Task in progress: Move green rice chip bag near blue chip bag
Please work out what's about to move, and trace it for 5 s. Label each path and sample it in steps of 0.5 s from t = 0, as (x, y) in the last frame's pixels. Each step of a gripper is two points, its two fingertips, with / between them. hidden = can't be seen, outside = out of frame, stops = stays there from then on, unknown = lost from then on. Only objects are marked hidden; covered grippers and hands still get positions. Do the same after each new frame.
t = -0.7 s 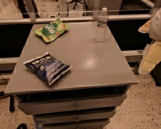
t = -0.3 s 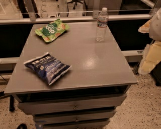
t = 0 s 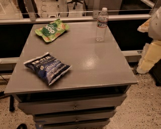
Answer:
green rice chip bag: (52, 30) (52, 30) (52, 30) (52, 30) (52, 30) (52, 30) (52, 30) (52, 30) (52, 30) (50, 31) (47, 31)
robot gripper with yellow fingers: (140, 72)/(139, 66) (114, 69)/(115, 63) (89, 59)/(91, 54) (72, 50)/(74, 46) (72, 48)/(74, 44) (68, 47)/(69, 44) (60, 43)/(62, 40) (54, 39)/(56, 35) (49, 37)/(51, 33) (45, 36)/(48, 31) (44, 35)/(47, 31)

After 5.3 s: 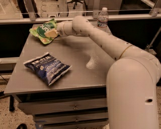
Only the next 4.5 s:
green rice chip bag: (46, 31) (47, 32) (50, 35) (53, 39) (55, 44) (53, 50) (51, 55) (50, 56) stops
blue chip bag: (47, 68) (47, 68) (47, 68) (47, 69) (48, 70) (47, 77) (45, 82) stops
robot gripper with yellow fingers: (45, 35)/(48, 31) (48, 31)/(51, 29) (53, 26)/(54, 24) (55, 30)/(57, 28) (58, 34)/(60, 32) (57, 40)/(58, 38) (55, 44)/(57, 42) (51, 48)/(54, 45) (45, 54)/(48, 48) (50, 55)/(53, 50)

